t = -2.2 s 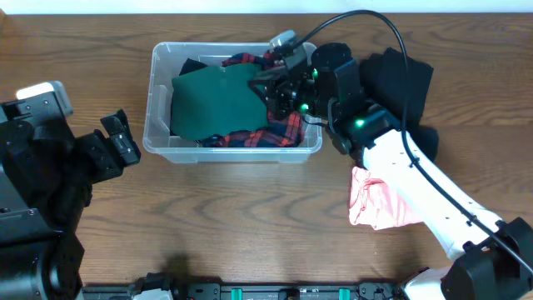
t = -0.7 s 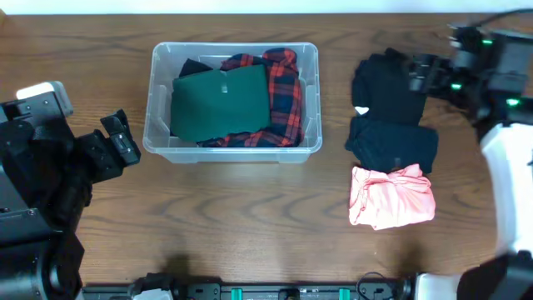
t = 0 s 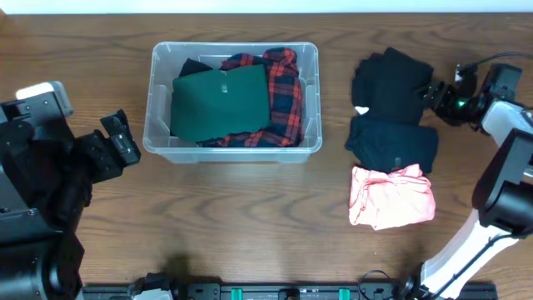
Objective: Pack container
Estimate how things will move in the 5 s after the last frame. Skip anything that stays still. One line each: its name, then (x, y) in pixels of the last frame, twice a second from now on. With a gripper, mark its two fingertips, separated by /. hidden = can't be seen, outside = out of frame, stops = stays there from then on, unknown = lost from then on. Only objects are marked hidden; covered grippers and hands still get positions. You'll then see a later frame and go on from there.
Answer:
black folded garment with white tag: (391, 88) (387, 87) (374, 61) (326, 38) (269, 78) (271, 80) (272, 82) stops
robot's right gripper: (414, 93)/(430, 105) (404, 100)/(407, 101) (414, 62)/(415, 62) (320, 30)/(321, 30) (293, 87)/(294, 87) (291, 68)/(309, 64) (257, 70)/(263, 68) (248, 96)/(258, 92) (395, 60)/(427, 67) (451, 114)/(478, 138) (405, 139)/(422, 147)

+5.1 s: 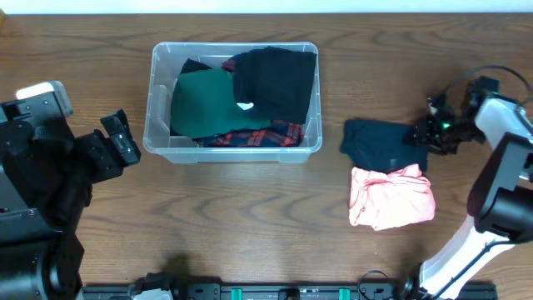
navy folded garment: (386, 146) (332, 105) (278, 64) (229, 103) (232, 111) stops
pink folded garment: (391, 197) (391, 197) (391, 197) (391, 197) (391, 197) (391, 197) (391, 198) (373, 179) (327, 129) (282, 80) (251, 76)
robot's right gripper: (405, 142)/(413, 145) (412, 88)/(414, 89) (309, 53)/(311, 51) (259, 106)/(261, 107) (286, 87)/(319, 83) (432, 111)/(471, 131) (404, 164)/(435, 184) (400, 188)/(406, 191) (392, 120)/(392, 120) (318, 58)/(318, 58) (241, 71)/(241, 71)

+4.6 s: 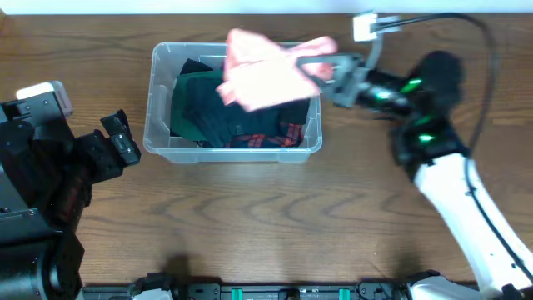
pink folded garment: (273, 70) (245, 78) (235, 78) stops
robot's right gripper: (292, 63)/(292, 63) (244, 76)/(244, 76) (252, 79)/(269, 83) (254, 61)/(258, 60) (219, 107)/(219, 107) (236, 109)/(247, 104) (333, 75)/(379, 59) (357, 103)/(407, 85) (441, 141)/(514, 126) (404, 174)/(459, 166) (384, 191)/(432, 185)

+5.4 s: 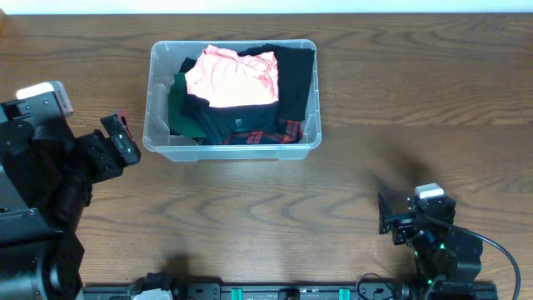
robot's left gripper: (60, 131)/(122, 115) (60, 131)/(122, 115) (60, 131)/(122, 115) (60, 131)/(122, 115) (63, 134)/(124, 119) (119, 147)/(170, 146) (137, 167)/(184, 169) (148, 170)/(192, 172) (153, 173)/(195, 175) stops

